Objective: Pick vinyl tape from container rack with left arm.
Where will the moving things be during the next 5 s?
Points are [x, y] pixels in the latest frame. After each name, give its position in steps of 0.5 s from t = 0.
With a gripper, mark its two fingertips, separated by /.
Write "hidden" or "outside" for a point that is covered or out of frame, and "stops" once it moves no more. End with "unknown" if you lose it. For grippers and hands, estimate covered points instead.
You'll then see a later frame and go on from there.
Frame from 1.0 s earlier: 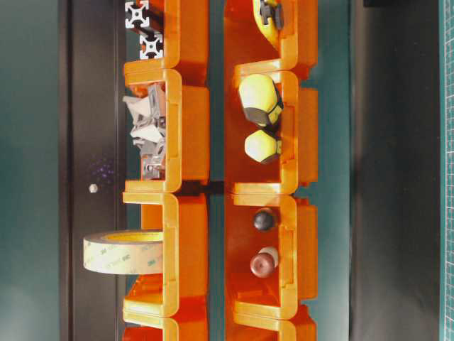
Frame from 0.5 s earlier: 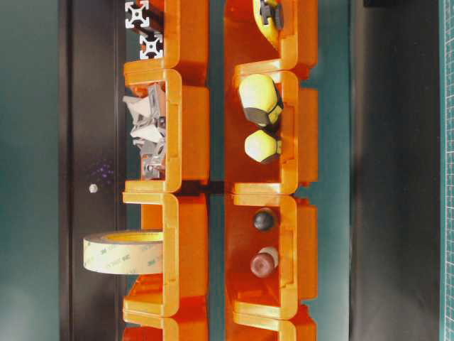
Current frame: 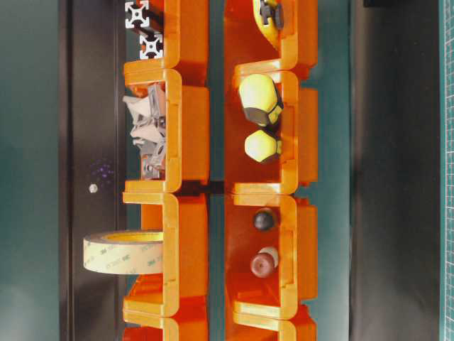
red vinyl tape roll: hidden hidden hidden hidden hidden hidden hidden [48, 331] [300, 263] [382, 252] [403, 251]
black robot gripper: outside outside outside outside outside outside outside outside [338, 254]/[371, 276] [374, 256]/[407, 278] [398, 255]/[432, 276]

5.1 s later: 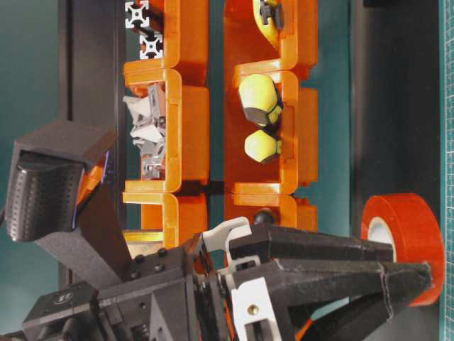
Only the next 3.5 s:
black robot gripper: [398, 254]/[431, 275] [376, 233]/[420, 274] outside outside outside outside outside outside

